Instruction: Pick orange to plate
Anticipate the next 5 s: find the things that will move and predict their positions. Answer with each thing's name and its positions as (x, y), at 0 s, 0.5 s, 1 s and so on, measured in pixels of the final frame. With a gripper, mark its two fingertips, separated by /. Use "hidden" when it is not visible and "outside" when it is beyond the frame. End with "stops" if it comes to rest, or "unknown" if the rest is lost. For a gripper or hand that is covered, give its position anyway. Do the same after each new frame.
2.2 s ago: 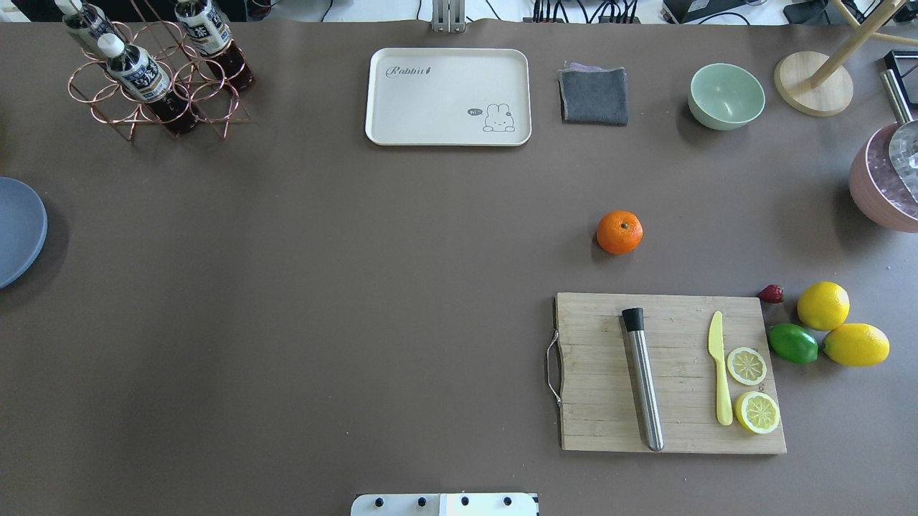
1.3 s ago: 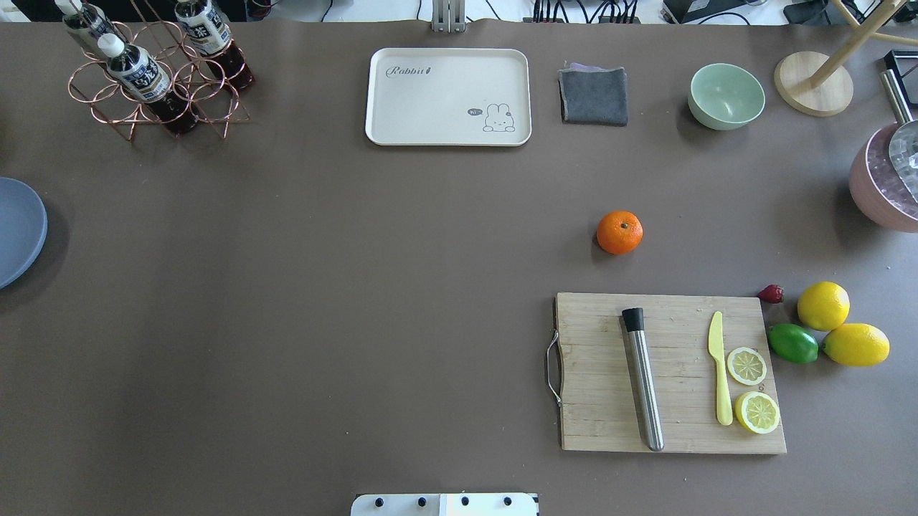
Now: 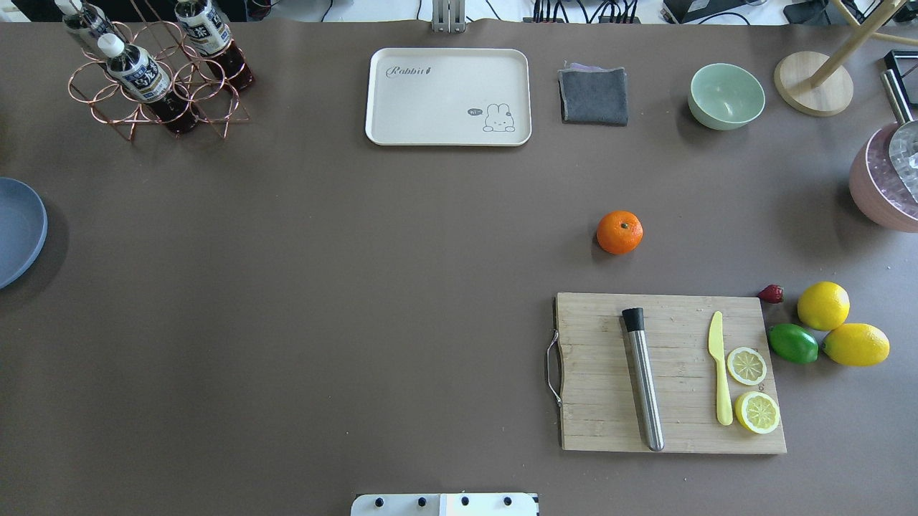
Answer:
blue plate: (0, 236) (0, 236) (0, 236) (0, 236) (0, 236) (0, 243) (0, 255) (0, 267) (13, 261) (42, 231) (101, 207)
robot's left gripper: outside outside outside outside outside outside outside outside outside outside (50, 213)/(52, 212)

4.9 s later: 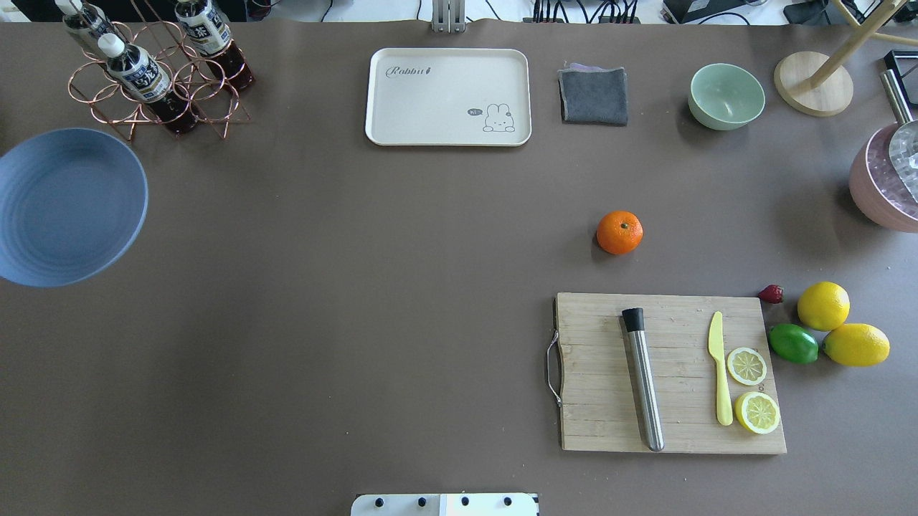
blue plate: (66, 206) (257, 212) (401, 231) (438, 273) (446, 295) (455, 305) stops
robot's left gripper: (18, 215)/(20, 214) (218, 218)/(221, 218) (329, 239)/(332, 239) (364, 280)/(366, 280) (379, 309)/(382, 309) (388, 314)/(390, 313) (369, 294)/(398, 292) (339, 260)/(390, 255) (332, 246)/(384, 243) (326, 232)/(378, 228) (280, 190)/(331, 195)
robot's right gripper: outside outside (859, 111)/outside (755, 134)/(817, 137) (694, 167)/(754, 170) (684, 176)/(743, 179) (668, 184)/(724, 185) (638, 193)/(692, 193) (612, 210)/(665, 209) (596, 221)/(646, 221) (596, 223)/(641, 224)

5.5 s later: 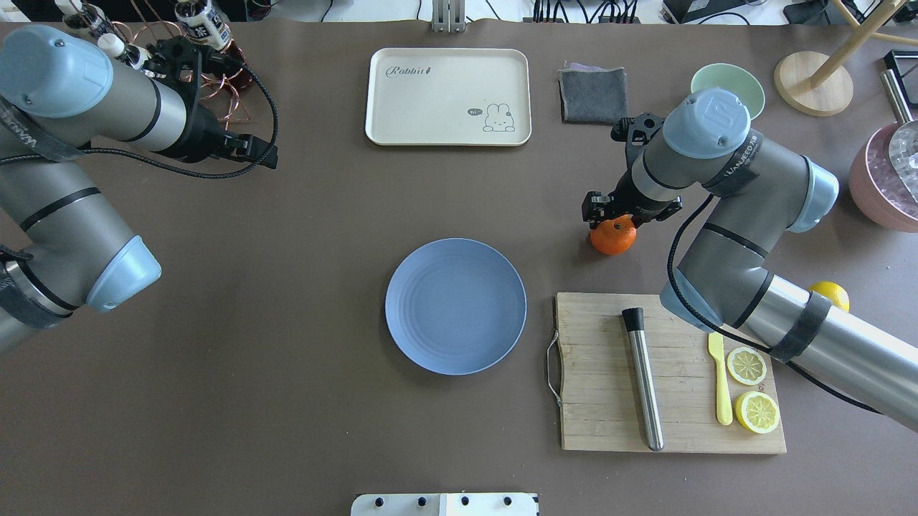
orange: (612, 234) (584, 220) (544, 238) (500, 278) (460, 315) stops
robot's left gripper: (224, 153)/(275, 163) (179, 115)/(231, 124) (73, 83)/(127, 102) outside/(50, 110) outside/(7, 112) outside outside outside outside outside outside
robot's right gripper: (595, 223)/(635, 223) (573, 208)/(612, 208) (503, 215)/(545, 218) (448, 276)/(490, 277) (439, 303)/(480, 304) (435, 307)/(476, 308) (431, 286)/(487, 290) (482, 238)/(545, 247) (683, 174)/(750, 173) outside outside

